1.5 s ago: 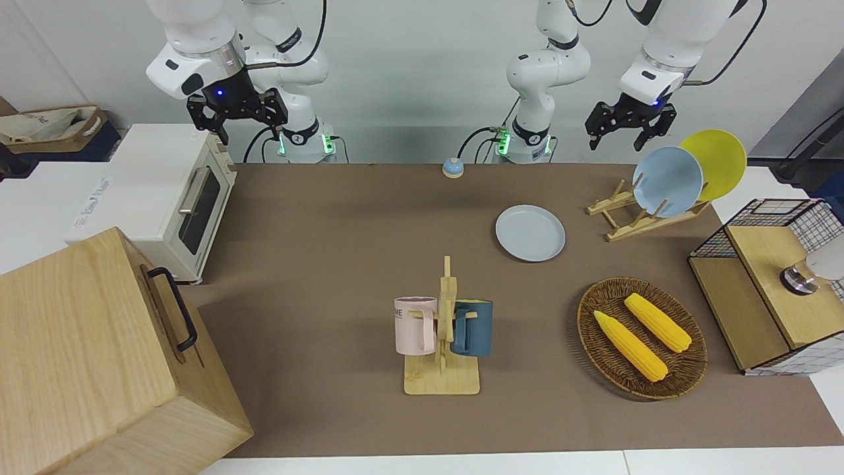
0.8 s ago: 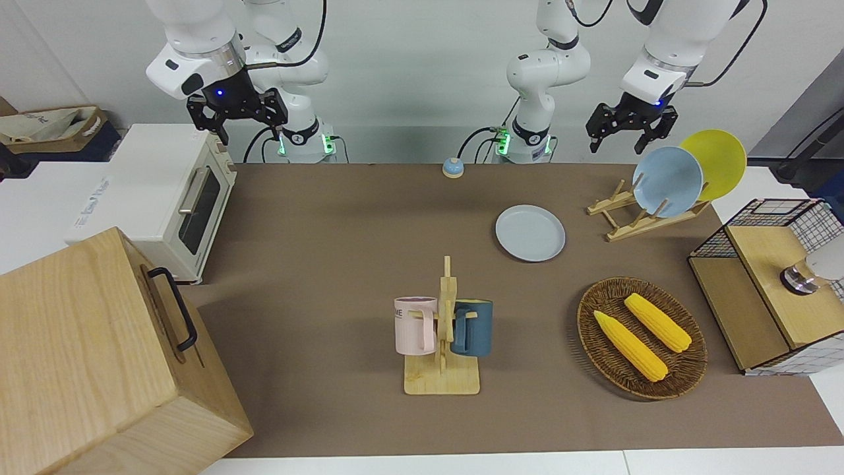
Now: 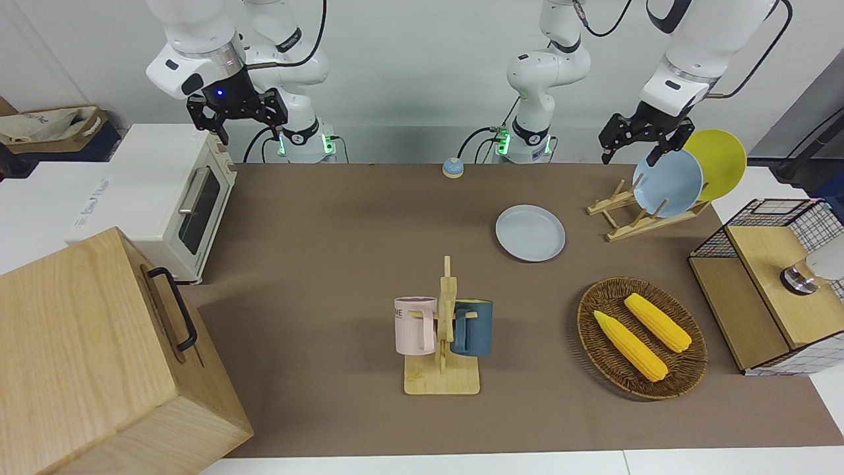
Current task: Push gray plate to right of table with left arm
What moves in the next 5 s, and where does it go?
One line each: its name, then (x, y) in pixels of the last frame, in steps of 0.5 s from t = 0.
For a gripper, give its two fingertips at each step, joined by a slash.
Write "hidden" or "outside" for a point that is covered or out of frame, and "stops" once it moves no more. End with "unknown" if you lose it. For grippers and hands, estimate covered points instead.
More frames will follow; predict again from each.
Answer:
gray plate: (530, 232) (530, 232) (530, 232) (530, 232) (530, 232) (530, 232) (530, 232) (528, 233) (517, 234) (488, 236) (451, 239)
robot's left gripper: (605, 162)/(647, 163) (602, 175)/(643, 176) (578, 198)/(617, 200) (566, 210)/(602, 211) (561, 219)/(596, 219) (552, 229)/(584, 229) (542, 234)/(572, 235) (553, 237)/(558, 237) (551, 237)/(551, 237) (517, 237)/(517, 237) (480, 238)/(481, 238)

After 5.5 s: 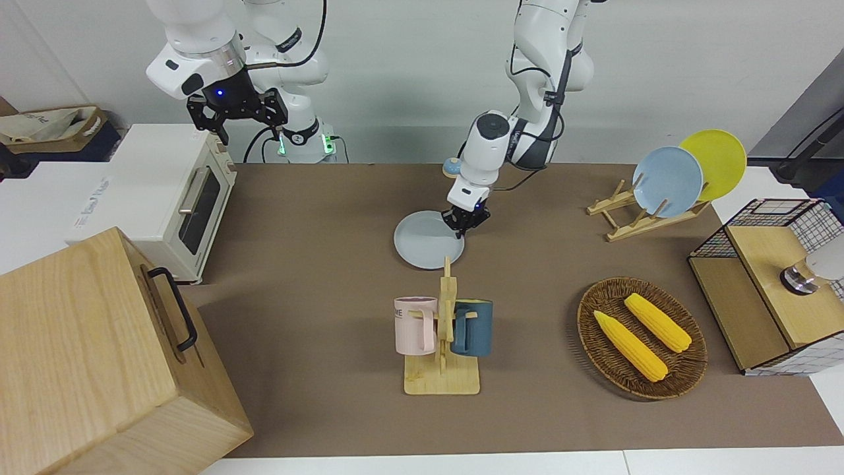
gray plate: (430, 239) (399, 237) (367, 236) (348, 235) (340, 235) stops
robot's left gripper: (449, 238)/(450, 237) (415, 234)/(415, 234) (383, 230)/(384, 230) (368, 231)/(369, 231) (357, 233)/(379, 231) (358, 234)/(388, 229) (384, 224)/(417, 220) (424, 204)/(459, 202) (471, 187)/(508, 187) (524, 170)/(562, 173) (564, 160)/(605, 165)

